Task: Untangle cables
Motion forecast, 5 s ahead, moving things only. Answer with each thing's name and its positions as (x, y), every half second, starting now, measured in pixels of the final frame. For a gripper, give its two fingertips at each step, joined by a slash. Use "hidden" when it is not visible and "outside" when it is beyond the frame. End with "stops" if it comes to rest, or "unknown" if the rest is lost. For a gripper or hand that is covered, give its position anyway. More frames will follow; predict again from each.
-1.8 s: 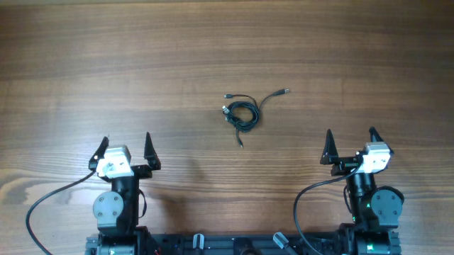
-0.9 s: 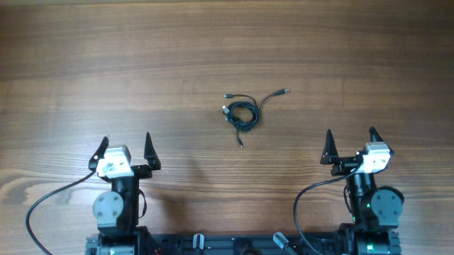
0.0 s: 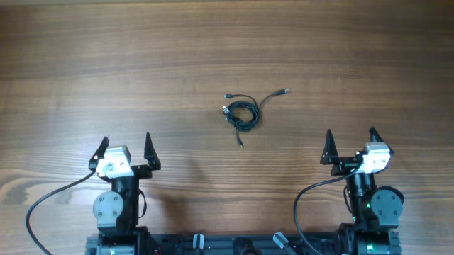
robot's left gripper: (107, 138)/(146, 134) (126, 133)/(163, 137) (148, 131)/(185, 160) (133, 106)/(170, 120) (148, 109)/(178, 107) (133, 111)/(168, 98) (152, 112)/(189, 101) (154, 101)/(190, 91) (165, 98)/(200, 89) (177, 103)/(210, 91) (204, 113)/(236, 107)

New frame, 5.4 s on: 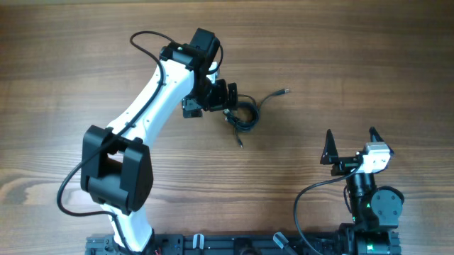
robot's left gripper: (203, 115)/(236, 109) (210, 117)/(243, 113) (215, 128)/(247, 123) (218, 127)/(244, 121) (228, 126)/(249, 121) (229, 127)/(251, 122) (229, 130)/(247, 125) (238, 128)/(238, 128) (247, 107)/(248, 107) (231, 122)/(256, 117) (237, 122)/(237, 122)

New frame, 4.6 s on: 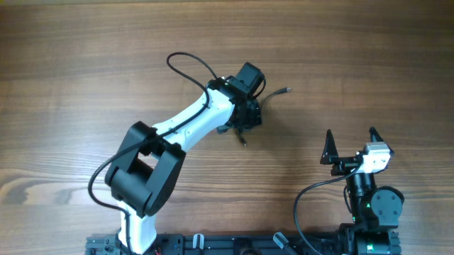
tangled black cable bundle: (248, 113) (246, 109) (245, 105) (245, 108) (245, 113) (243, 111) (242, 62) (236, 77) (230, 92) (226, 93) (223, 89)
robot's left gripper: (230, 125)/(253, 120) (238, 122)/(238, 122) (242, 102)/(242, 102) (225, 107)/(253, 100) (226, 123)/(247, 118) (235, 116)/(235, 116) (241, 72)/(241, 71) (213, 94)/(248, 84) (209, 102)/(238, 93) (204, 90)/(223, 83) (219, 81)/(219, 81)

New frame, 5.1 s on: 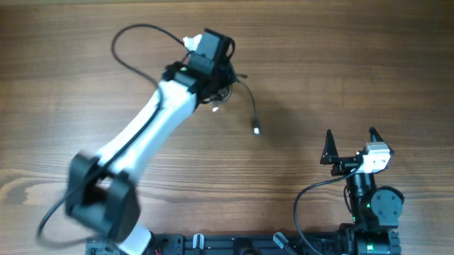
tangled black cable bundle: (223, 89) (223, 75) (231, 96) (240, 87) (249, 57) (242, 76) (203, 119) (256, 71) (202, 96) (258, 83) (205, 109)
robot's left gripper: (222, 71)/(223, 71) (221, 62)/(221, 62) (244, 72)/(244, 72) (214, 80)/(214, 80) (236, 55)/(236, 55) (232, 68)/(232, 68) (210, 95)/(210, 95) (239, 62)/(239, 62) (220, 66)/(220, 66) (239, 75)/(239, 75) (222, 76)/(222, 76)

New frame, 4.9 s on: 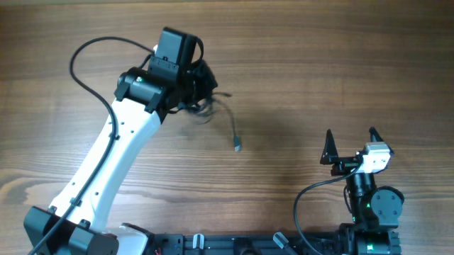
tangled black cable bundle: (204, 108) (208, 110) (211, 111) stops
robot's left gripper: (210, 84)/(210, 84) (219, 86)/(220, 85) (239, 74)/(239, 74) (219, 92)/(220, 91) (257, 76)/(257, 76) (218, 90)/(218, 90) (239, 66)/(239, 66) (176, 87)/(180, 84) (168, 109)/(194, 93) (168, 132)/(195, 116) (170, 131)/(197, 115)

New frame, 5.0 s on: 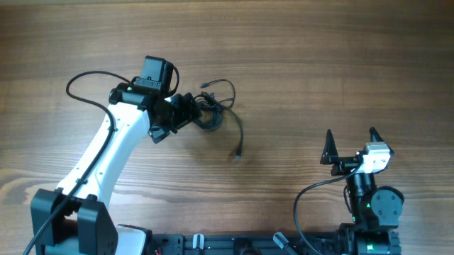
robot's left gripper: (170, 131)/(197, 115) (169, 131)/(198, 114) (169, 131)/(198, 114) (169, 131)/(198, 113) (169, 131)/(198, 113) (176, 124)/(205, 106) (177, 125)/(205, 107) (190, 116)/(217, 102) (195, 104)/(216, 90) (205, 109)/(225, 97) (217, 99)/(217, 99)
robot's right gripper: (329, 131)/(369, 128) (329, 131)/(369, 128) (329, 131)/(369, 128) (329, 131)/(369, 128) (329, 131)/(369, 128) (329, 131)/(369, 128) (329, 131)/(369, 128) (329, 131)/(369, 128) (329, 131)/(369, 128) (319, 133)/(342, 128) (306, 160)/(322, 145)

